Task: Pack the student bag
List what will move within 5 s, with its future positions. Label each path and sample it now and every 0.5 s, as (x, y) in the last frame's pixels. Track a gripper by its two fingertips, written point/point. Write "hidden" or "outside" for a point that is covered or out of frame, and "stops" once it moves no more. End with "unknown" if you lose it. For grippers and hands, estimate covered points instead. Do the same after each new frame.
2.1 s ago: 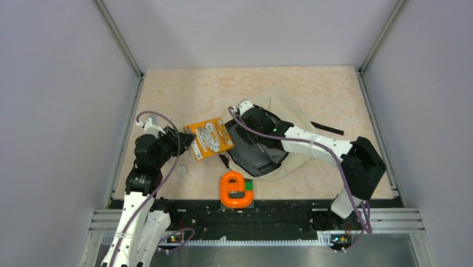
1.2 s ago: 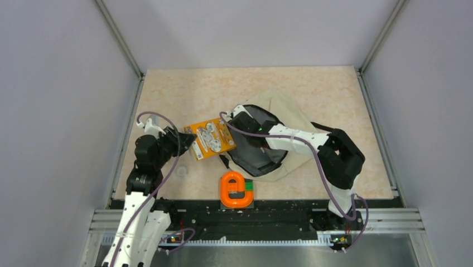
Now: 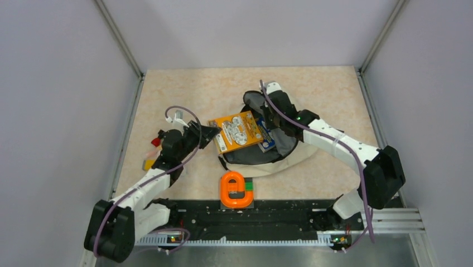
orange book: (236, 132) (247, 135) (255, 134) (259, 136) (259, 137) hidden hidden hidden hidden hidden hidden
robot's left gripper: (219, 130)/(220, 128) (231, 134)/(232, 132) (246, 131)/(248, 129) (244, 135)/(254, 129) (243, 142)/(250, 139) (256, 137)/(259, 136) (241, 137)/(251, 134) (243, 145)/(255, 149) (265, 164)/(273, 170) (273, 165)/(278, 168) (277, 166)/(278, 167)
robot's right gripper: (266, 119)/(266, 119) (265, 118)/(266, 118) (263, 119)/(263, 119) (262, 120)/(262, 120) (262, 120)/(262, 120) (262, 120)/(262, 120) (258, 123)/(263, 121) (263, 126)/(283, 121) (285, 144)/(306, 145) stops

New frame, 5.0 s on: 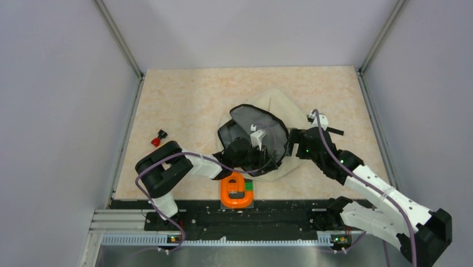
robot's left gripper: (277, 166)/(278, 167) (277, 166)/(277, 166) (275, 164)/(275, 164) (271, 167)/(271, 167) (269, 166)/(269, 166) (262, 159)/(262, 159) (253, 163)/(253, 163) (266, 159)/(274, 163) (267, 158)/(274, 161) (270, 159)/(274, 161) (272, 161)/(272, 161)
robot's right gripper: (286, 145)/(306, 146) (287, 150)/(307, 151) (293, 154)/(313, 160) (291, 153)/(309, 161) (296, 152)/(302, 154) (298, 148)/(299, 148) (305, 142)/(305, 142) (300, 141)/(307, 144) (298, 142)/(306, 145) stops

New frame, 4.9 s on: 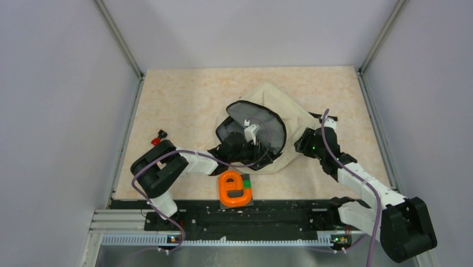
beige backpack: (265, 129) (265, 129) (264, 128) (264, 128) (264, 128) (269, 129) (274, 131) stops
robot's left gripper: (271, 161)/(273, 161) (273, 160)/(273, 160) (274, 160)/(274, 160) (270, 157)/(270, 157) (264, 157)/(264, 157) (259, 158)/(259, 158) (251, 165)/(251, 165) (252, 158)/(259, 160) (252, 148)/(262, 149) (240, 134)/(250, 130) (238, 133)/(248, 130)
robot's right gripper: (296, 143)/(305, 146) (294, 143)/(308, 147) (288, 147)/(301, 154) (296, 146)/(296, 146) (296, 146)/(297, 146) (295, 145)/(295, 145) (308, 144)/(309, 145) (304, 139)/(318, 145) (290, 132)/(307, 133) (276, 153)/(291, 147) (270, 157)/(284, 150)

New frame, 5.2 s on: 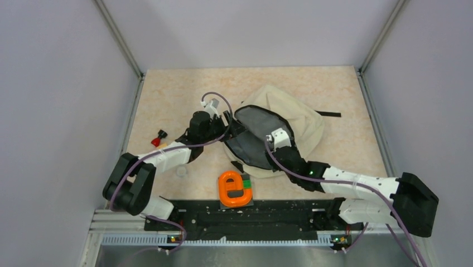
robot's left gripper: (237, 132)/(247, 128) (237, 132)/(246, 129) (251, 110)/(262, 113) (279, 99)/(288, 107) (285, 122)/(290, 131) (257, 146)/(263, 155) (253, 161)/(260, 171) (269, 166)/(277, 174) (274, 168)/(281, 176) (261, 165)/(271, 173) (271, 167)/(279, 173)
robot's right gripper: (272, 156)/(286, 150) (280, 153)/(282, 152) (292, 155)/(292, 155) (297, 162)/(298, 162) (298, 160)/(298, 160) (295, 159)/(295, 159) (287, 162)/(287, 162) (278, 164)/(278, 164) (279, 161)/(279, 161) (266, 151)/(280, 151) (296, 132)/(313, 137)

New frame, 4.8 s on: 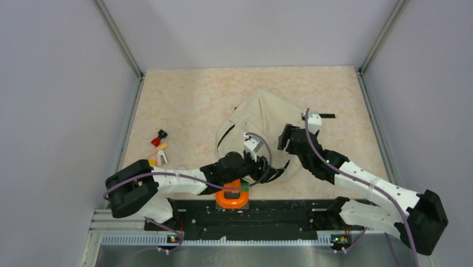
beige backpack: (265, 136) (265, 136) (265, 136) (265, 136) (265, 136) (262, 130) (260, 125) (261, 124) stops
robot's left gripper: (268, 164)/(277, 171) (272, 168)/(279, 172) (275, 169)/(279, 171) (277, 171)/(277, 171) (278, 166)/(278, 166) (274, 149)/(274, 149) (266, 157)/(266, 157) (256, 160)/(256, 160) (261, 162)/(261, 162) (265, 162)/(265, 162) (254, 158)/(254, 158)
robot's right gripper: (280, 137)/(297, 139) (300, 136)/(317, 141) (299, 140)/(316, 145) (297, 146)/(317, 154) (292, 150)/(309, 159) (291, 129)/(291, 129) (294, 124)/(294, 124) (295, 121)/(296, 121) (287, 125)/(301, 132) (278, 149)/(290, 157) (284, 149)/(284, 149)

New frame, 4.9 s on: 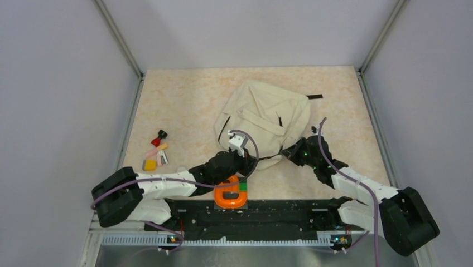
beige backpack: (262, 123) (267, 122) (268, 122) (269, 122) (270, 123) (271, 124) (271, 126) (271, 128) stops
robot's left gripper: (258, 159)/(258, 159) (238, 148)/(238, 148) (222, 144)/(222, 144) (235, 145)/(235, 145) (234, 146)/(234, 146) (232, 147)/(232, 147) (234, 135)/(234, 135) (230, 134)/(230, 134) (228, 136)/(228, 136) (232, 141)/(232, 141) (232, 140)/(232, 140)
robot's right gripper: (282, 151)/(283, 152) (293, 144)/(294, 145) (303, 138)/(303, 139) (300, 126)/(316, 131) (252, 148)/(265, 135) (246, 155)/(253, 144) (247, 149)/(247, 149) (251, 152)/(251, 152) (247, 161)/(248, 159) (239, 159)/(247, 150) (231, 158)/(237, 150)

